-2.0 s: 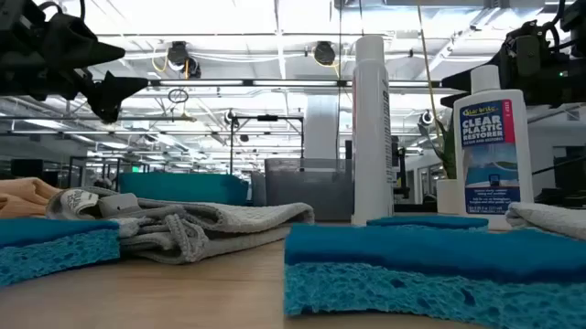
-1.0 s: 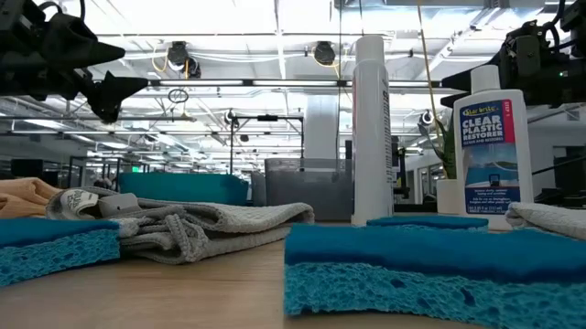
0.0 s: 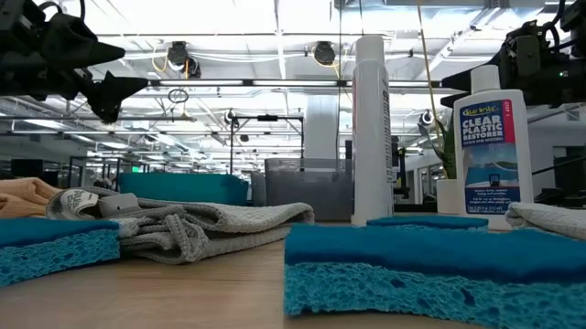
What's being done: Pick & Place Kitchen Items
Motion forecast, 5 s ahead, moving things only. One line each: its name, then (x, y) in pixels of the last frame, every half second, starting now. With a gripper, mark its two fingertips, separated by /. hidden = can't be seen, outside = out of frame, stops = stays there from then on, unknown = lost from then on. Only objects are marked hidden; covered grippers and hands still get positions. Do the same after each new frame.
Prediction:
robot's left gripper: (146, 82)/(123, 54) (146, 82)/(123, 54) (146, 82)/(123, 54) (146, 82)/(123, 54) (146, 82)/(123, 54) (146, 82)/(123, 54) (146, 82)/(123, 54) (146, 82)/(123, 54) (146, 82)/(123, 54) (144, 87)/(125, 49) (114, 129)/(111, 91)

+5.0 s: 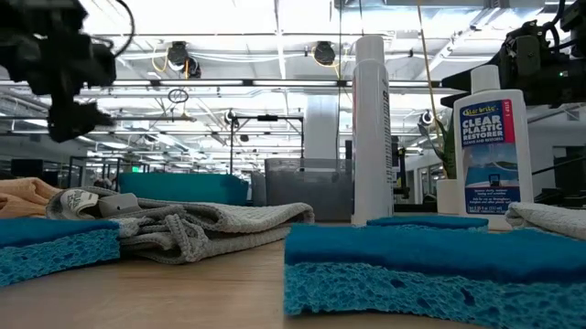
orange cloth: (37, 201) (37, 201) (38, 204) (38, 204) (41, 202) (46, 199) (124, 178) (156, 161) (167, 154) (173, 138) (177, 137)
robot's left gripper: (114, 129)/(111, 91) (89, 201)/(98, 193) (88, 213)/(84, 191) (92, 220)/(82, 205) (87, 229)/(76, 223) (101, 223)/(100, 223) (165, 155)/(164, 155) (184, 126)/(183, 126) (190, 116)/(190, 118) (193, 89)/(193, 90) (190, 104)/(190, 105)

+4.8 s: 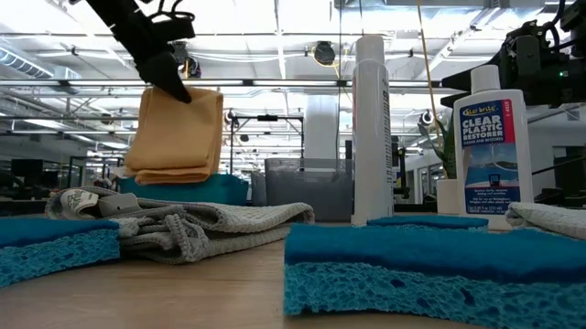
orange cloth: (176, 136) (181, 136) (199, 119) (199, 115) (186, 118) (166, 129) (172, 138) (178, 146) (180, 153) (184, 159) (190, 178)
robot's left gripper: (190, 100)/(190, 100) (196, 100)/(196, 101) (205, 80)/(205, 81) (204, 82)/(204, 83) (200, 57)/(200, 57) (186, 93)/(186, 93) (197, 106)/(197, 107) (197, 121)/(197, 121) (202, 140)/(202, 141) (203, 155)/(203, 156) (209, 175)/(209, 176)

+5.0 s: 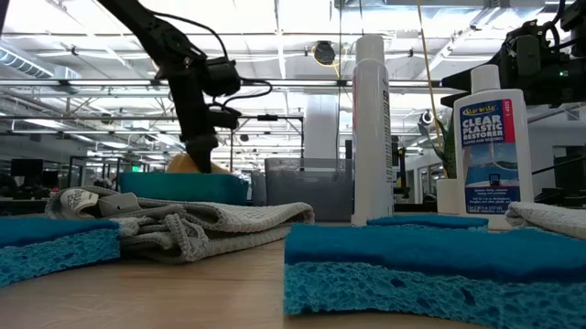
robot's left gripper: (209, 174)/(209, 175) (204, 178)/(205, 179) (196, 158)/(201, 171) (197, 87)/(204, 91) (182, 70)/(185, 59) (166, 109)/(157, 87) (156, 84)/(123, 46) (59, 77)/(32, 36) outside outside outside

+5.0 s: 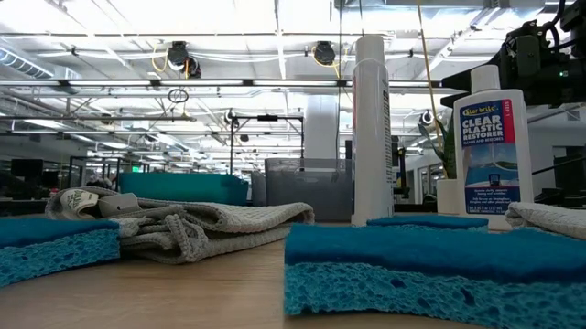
white cleaner bottle: hidden hidden hidden (84, 59) (139, 115) (174, 149) (179, 151) (185, 153) (187, 154) (187, 154) (201, 149)
robot's left gripper: outside outside outside (64, 18)/(75, 6) (127, 64)/(132, 56) (182, 117)/(180, 111) (199, 107)/(199, 92) (163, 88)/(171, 76) (148, 187)/(147, 178) (178, 182)/(181, 180) (192, 189)/(199, 188)

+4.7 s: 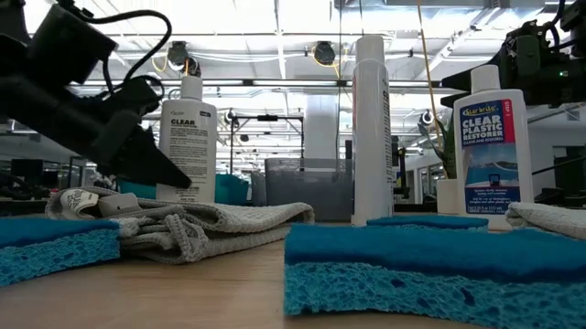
white cleaner bottle: (187, 154) (210, 146) (233, 138) (256, 131) (264, 126) (270, 122) (272, 119) (279, 106) (292, 114) (279, 156) (275, 170)
robot's left gripper: (186, 186)/(191, 184) (195, 192)/(201, 190) (208, 186)/(211, 185) (256, 160)/(259, 160) (266, 148)/(269, 148) (266, 149)/(269, 149) (266, 148)/(269, 148) (259, 144)/(266, 143) (237, 140)/(245, 138) stops
robot's right gripper: (447, 107)/(447, 120) (449, 75)/(447, 97) (451, 65)/(449, 89) (442, 48)/(440, 73) (356, 31)/(357, 52) (286, 54)/(290, 74) (276, 66)/(280, 78) (283, 58)/(285, 63) (296, 59)/(299, 62) (280, 116)/(284, 118) (275, 131)/(279, 132)

